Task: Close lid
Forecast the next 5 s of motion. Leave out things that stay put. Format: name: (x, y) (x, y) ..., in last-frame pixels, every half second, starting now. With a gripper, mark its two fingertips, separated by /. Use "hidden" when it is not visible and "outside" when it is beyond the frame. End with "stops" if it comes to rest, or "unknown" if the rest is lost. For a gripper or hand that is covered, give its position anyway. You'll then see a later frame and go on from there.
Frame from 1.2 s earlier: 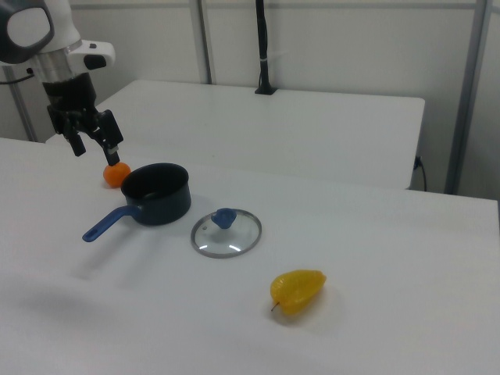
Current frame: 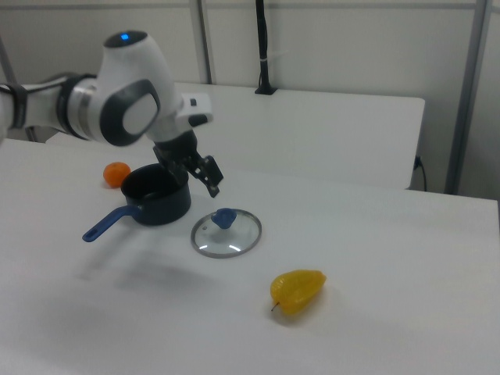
glass lid with blue knob: (226, 232) (226, 232) (226, 232) (226, 228) (226, 222) (211, 198) (188, 179) (168, 175) (156, 173) (155, 176) (154, 178)
robot gripper: (181, 184)/(215, 195) (192, 196)/(225, 207) (203, 208)/(235, 219) (210, 210)/(238, 221) (214, 206)/(235, 214) (200, 182)/(219, 189) (175, 162)/(195, 169) (154, 160)/(175, 166) (141, 158)/(163, 164) (137, 160)/(163, 165) (133, 161)/(163, 165)

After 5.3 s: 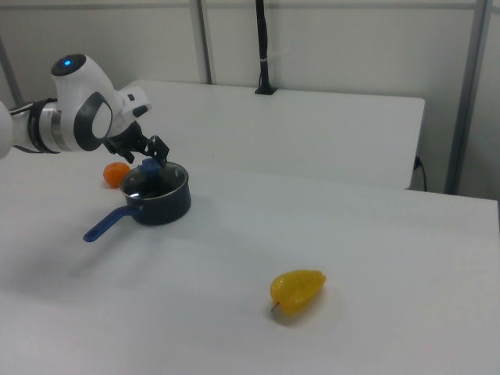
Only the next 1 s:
robot gripper: (130, 162)/(163, 166) (98, 160)/(132, 164) (73, 159)/(108, 162)

